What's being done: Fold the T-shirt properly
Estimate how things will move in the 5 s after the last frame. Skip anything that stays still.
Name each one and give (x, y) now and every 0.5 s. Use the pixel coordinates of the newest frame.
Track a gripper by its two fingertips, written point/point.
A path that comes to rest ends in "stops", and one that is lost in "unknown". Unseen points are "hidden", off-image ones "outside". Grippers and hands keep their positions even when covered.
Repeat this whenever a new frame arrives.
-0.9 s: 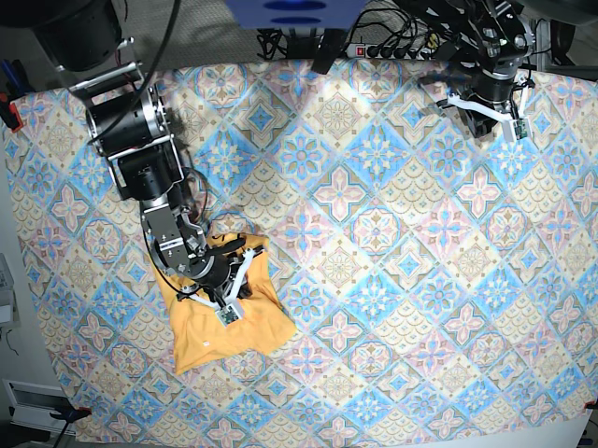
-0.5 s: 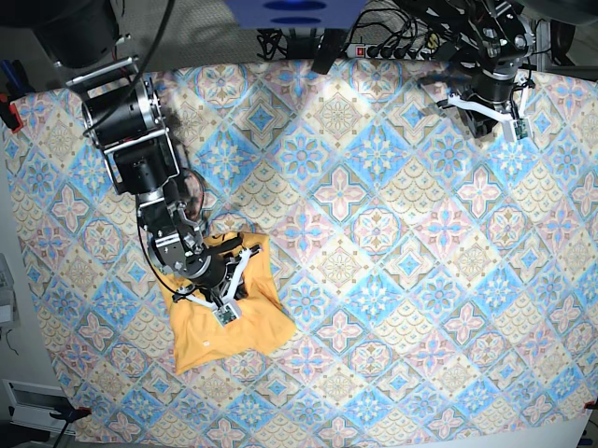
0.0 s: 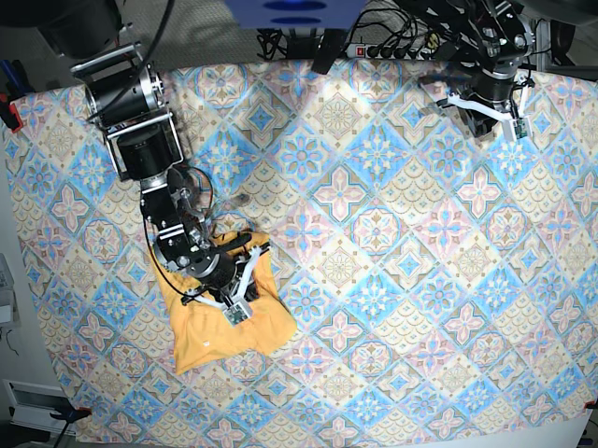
robot's left gripper: (471, 125)/(467, 125) (471, 125)/(467, 126) (471, 126)/(467, 127) (471, 125)/(467, 125) (471, 126)/(467, 126) (469, 130)/(466, 131) (464, 121)/(460, 121) (464, 120)/(461, 120) (470, 110)/(466, 111) (474, 72)/(470, 73) (469, 29)/(469, 29)
robot's right gripper: (247, 288)/(247, 288) (235, 275)/(235, 275) (283, 254)/(283, 255) (281, 265)/(280, 265) (261, 295)/(260, 295) (267, 268)/(266, 268) (278, 269)/(277, 270) (285, 290)/(284, 290) (202, 222)/(201, 223) (146, 129)/(145, 130) (148, 49)/(148, 49)

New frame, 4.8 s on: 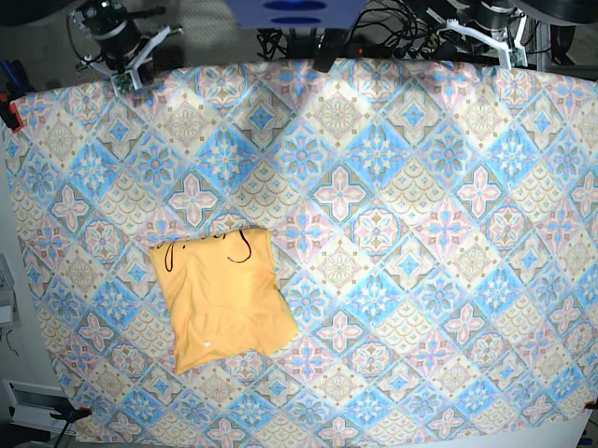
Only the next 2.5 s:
robot's left gripper: (471, 43)/(468, 44) (442, 10)/(441, 10) (416, 6)/(416, 6) (383, 3)/(382, 3) (368, 6)/(367, 6) (366, 11)/(365, 11)
robot's right gripper: (147, 76)/(146, 76) (149, 2)/(149, 2) outside outside (221, 6)/(221, 6) (229, 11)/(229, 11)

